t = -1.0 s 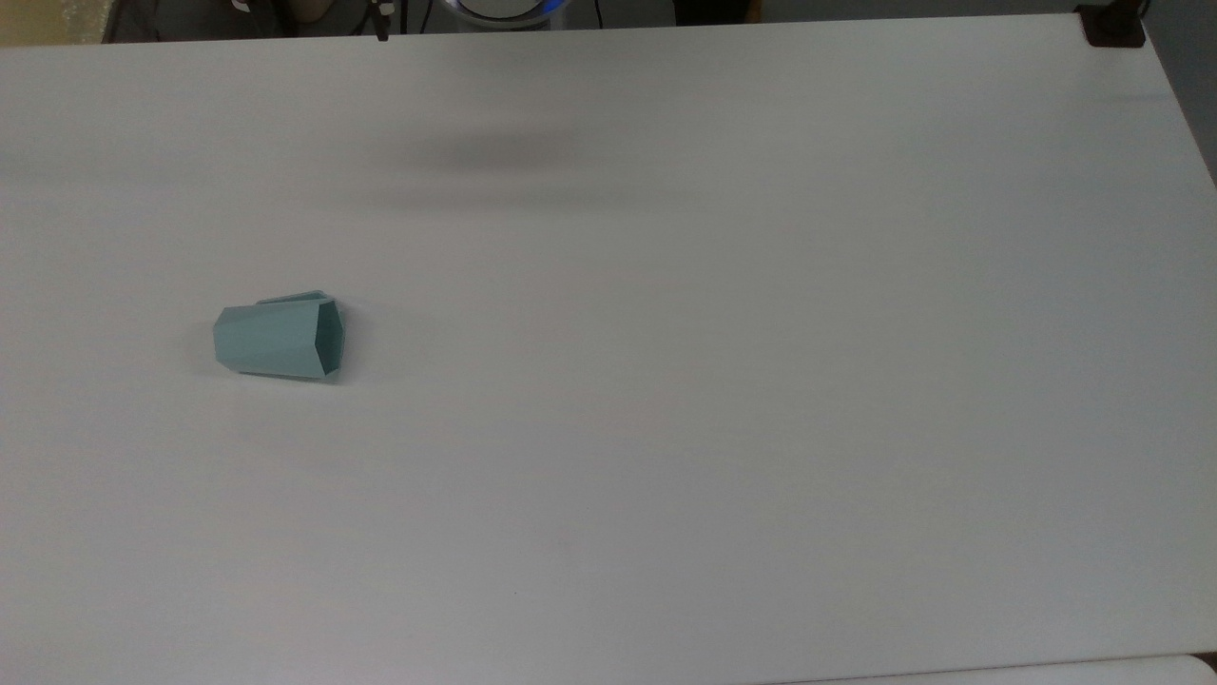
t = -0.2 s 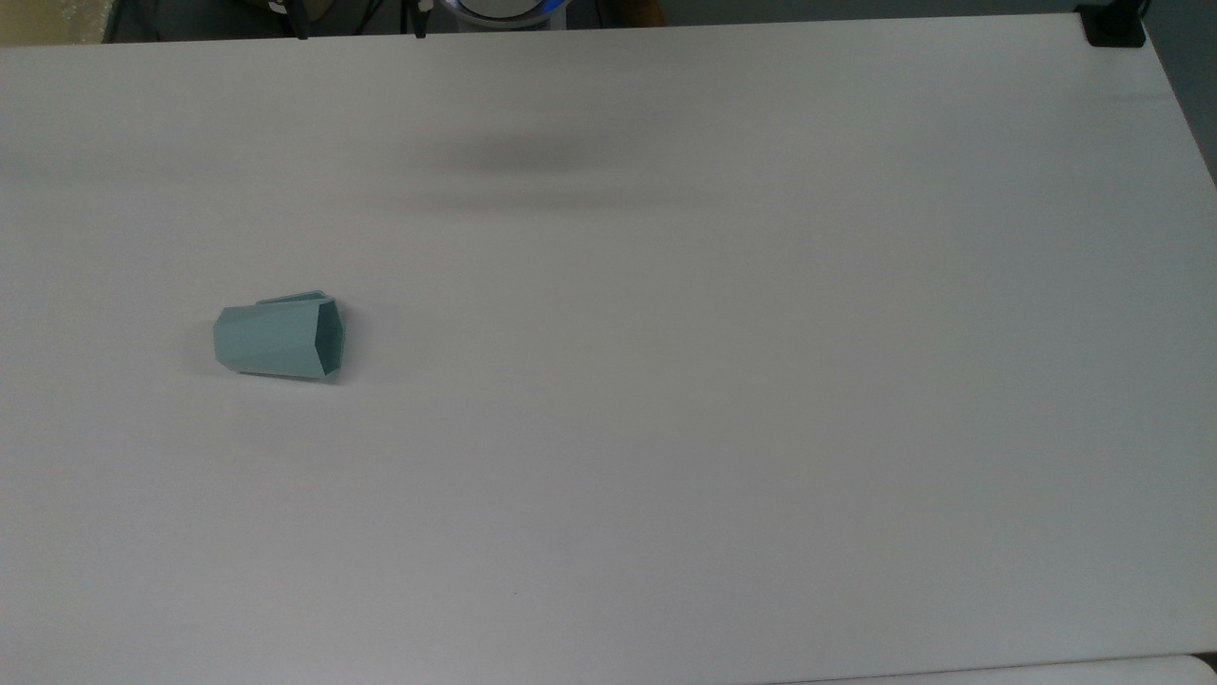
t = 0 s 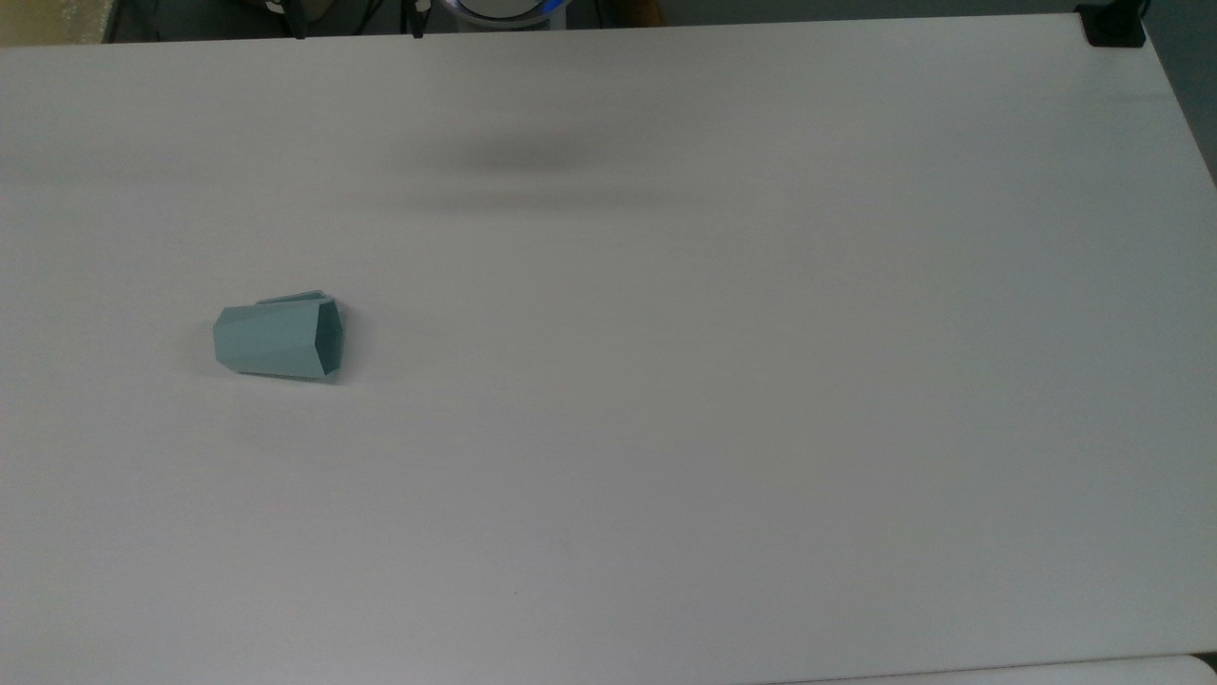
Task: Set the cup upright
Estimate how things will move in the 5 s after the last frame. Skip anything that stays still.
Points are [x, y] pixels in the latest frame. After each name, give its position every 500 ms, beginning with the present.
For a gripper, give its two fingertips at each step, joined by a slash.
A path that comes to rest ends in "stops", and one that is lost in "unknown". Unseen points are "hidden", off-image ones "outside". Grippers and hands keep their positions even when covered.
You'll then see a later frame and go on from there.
teal hexagonal cup: [280, 337] [280, 337] [280, 337] [280, 337] [280, 337] [280, 337] [280, 337] [280, 337] [280, 337] [278, 340] [260, 307]
black two-finger gripper: [300, 38]/[416, 36] [288, 35]/[406, 36] [310, 87]/[428, 93] [348, 190]/[456, 218] [349, 252]/[439, 291] [334, 282]/[408, 319] [306, 300]/[369, 339] [278, 312]/[333, 346] [267, 326]/[300, 345] [263, 331]/[275, 337] [232, 291]/[244, 299]

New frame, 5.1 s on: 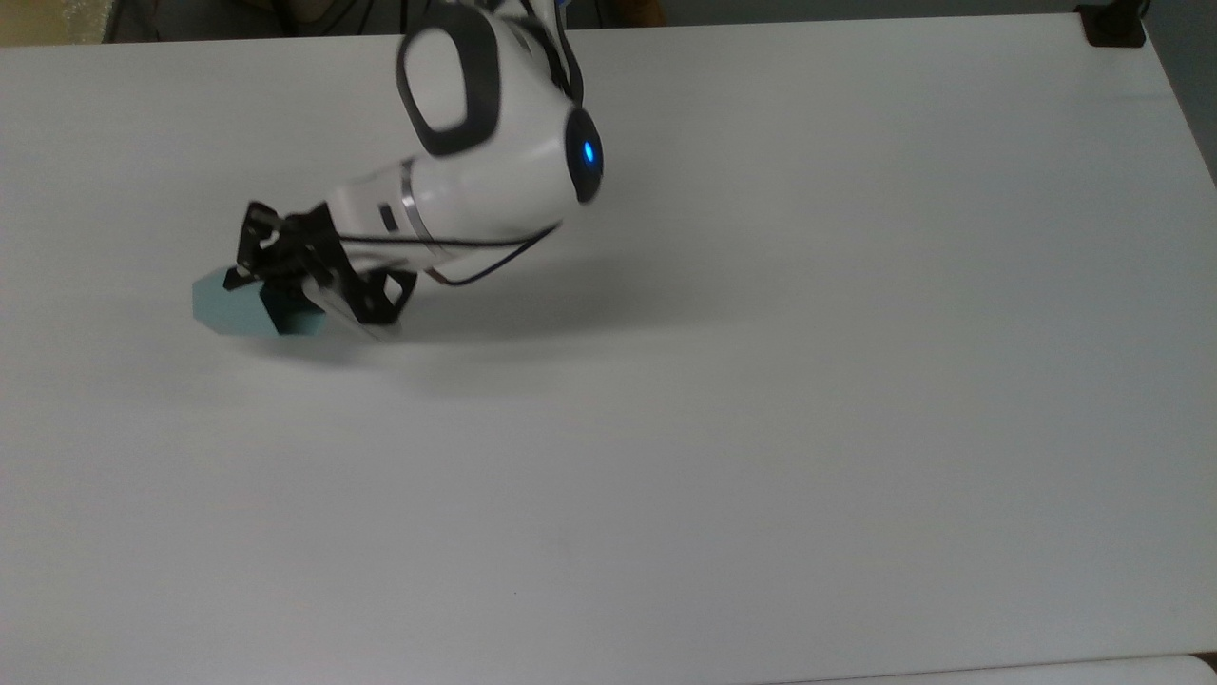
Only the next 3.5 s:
teal hexagonal cup: [257, 301] [386, 214] [467, 207] [485, 234] [485, 245] stops
black two-finger gripper: [226, 284]/[238, 291] [356, 212]/[366, 216] [434, 207]/[444, 209] [449, 233]/[458, 235] [440, 238]/[462, 244] [416, 226]/[468, 242] [379, 187]/[470, 213] [323, 118]/[426, 143]

